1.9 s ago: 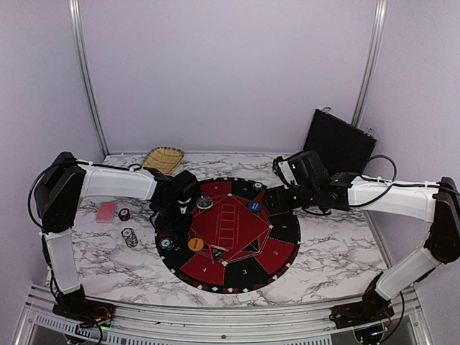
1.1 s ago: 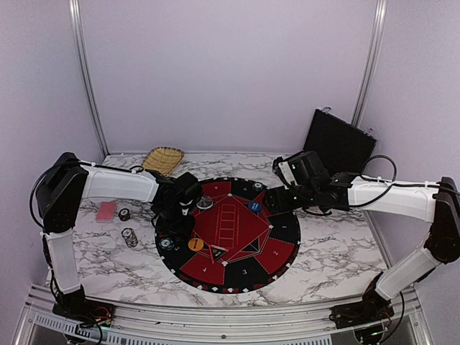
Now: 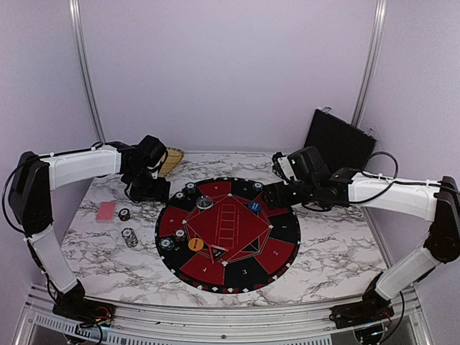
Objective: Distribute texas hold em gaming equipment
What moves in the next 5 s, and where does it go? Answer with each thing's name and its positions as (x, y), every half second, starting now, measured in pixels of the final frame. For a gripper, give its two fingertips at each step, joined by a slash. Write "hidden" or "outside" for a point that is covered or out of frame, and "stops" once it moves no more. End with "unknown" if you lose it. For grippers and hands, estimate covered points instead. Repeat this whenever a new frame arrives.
red and black chip stack: (124, 214) (124, 214) (124, 214) (124, 214) (124, 214) (124, 214) (125, 214) (125, 214) (125, 214) (128, 214) (140, 205)
left gripper: (152, 201)/(167, 201) (119, 198)/(137, 197) (116, 206)/(136, 204) (116, 213)/(136, 210) (117, 216)/(135, 213) (118, 217)/(133, 215) (119, 217)/(132, 215) (119, 217)/(131, 215) (119, 217)/(131, 215) (122, 216)/(134, 214) (134, 207)/(146, 205)

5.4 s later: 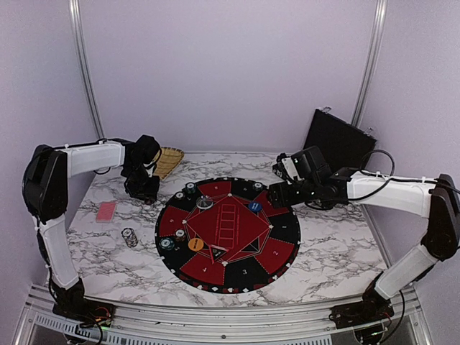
red and black chip stack: (149, 198) (182, 201) (215, 207) (223, 217) stops
left gripper: (144, 201)/(155, 199) (177, 203)/(188, 203) (210, 208)/(220, 209) (218, 219)/(229, 220) (217, 219)/(231, 221) (212, 203)/(229, 205) (180, 175)/(191, 173) (145, 180)/(154, 175) (138, 184)/(147, 179) (136, 187)/(146, 182) (136, 188)/(145, 183)
right gripper: (272, 208)/(267, 196) (278, 210)/(272, 198) (282, 214)/(275, 201) (283, 215)/(277, 203) (283, 215)/(277, 203) (274, 213)/(268, 201) (245, 214)/(237, 203) (229, 221)/(219, 212) (225, 225)/(215, 216) stops

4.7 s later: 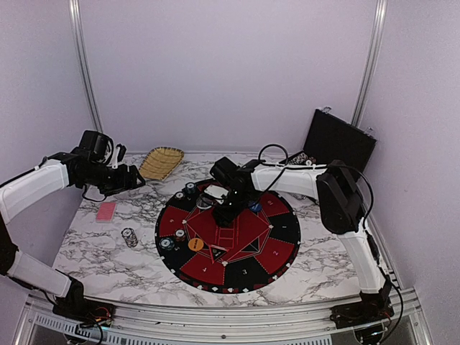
red and black chip stack: (224, 218) (224, 218) (224, 217) (226, 212) (235, 191) (241, 183) (244, 180) stops
right gripper: (226, 226)/(215, 218) (226, 224)/(216, 217) (227, 222)/(218, 216) (229, 217)/(220, 211) (238, 195)/(229, 190) (244, 187)/(235, 182) (248, 183)/(239, 178) (250, 183)/(240, 178) stops

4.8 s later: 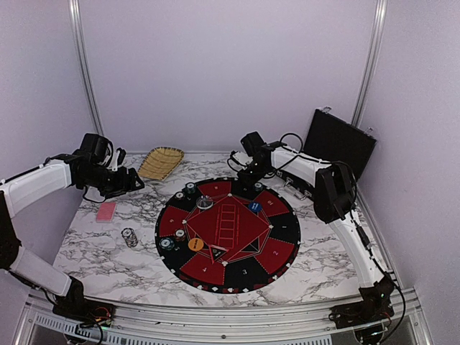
left gripper: (135, 190)/(144, 185) (135, 190)/(144, 185) (135, 190)/(144, 185) (135, 193)/(144, 188) (131, 209)/(142, 205) (128, 225)/(140, 221) (125, 234)/(138, 230) (123, 237)/(138, 234) stops

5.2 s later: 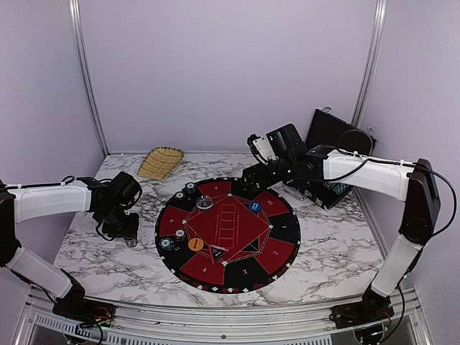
white and black chip stack: (129, 233) (129, 230) hidden hidden (172, 203) stops
left gripper: (124, 236)/(135, 234) (124, 234)/(135, 231) (131, 225)/(142, 223) (146, 217)/(157, 215) (160, 208)/(172, 207) (168, 205)/(180, 203) (169, 205)/(181, 204) (168, 204)/(183, 203) (165, 204)/(182, 203) (150, 214)/(165, 211) (129, 231)/(144, 228)
right gripper: (247, 191)/(241, 180) (247, 191)/(241, 180) (250, 192)/(244, 180) (254, 193)/(247, 181) (258, 193)/(251, 182) (261, 193)/(255, 181) (263, 192)/(257, 180) (265, 193)/(258, 181) (266, 196)/(259, 184) (268, 202)/(262, 189) (266, 203)/(259, 191)

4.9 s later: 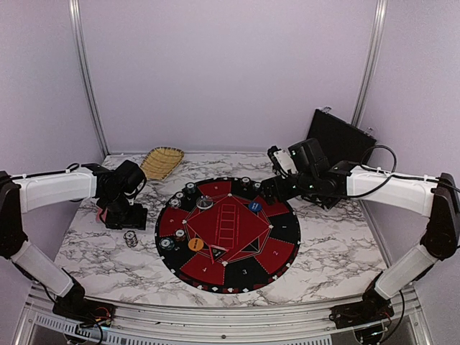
white and black chip stack: (130, 237) (130, 237) (130, 237) (130, 237) (130, 237) (130, 237) (130, 236) (132, 232) (142, 229) hidden hidden
left gripper: (129, 230)/(144, 228) (125, 235)/(140, 233) (124, 238)/(138, 235) (124, 239)/(136, 237) (124, 239)/(136, 237) (124, 239)/(136, 237) (124, 238)/(136, 236) (126, 235)/(138, 233) (138, 232)/(149, 230) (162, 242)/(173, 239) (180, 252)/(190, 248)

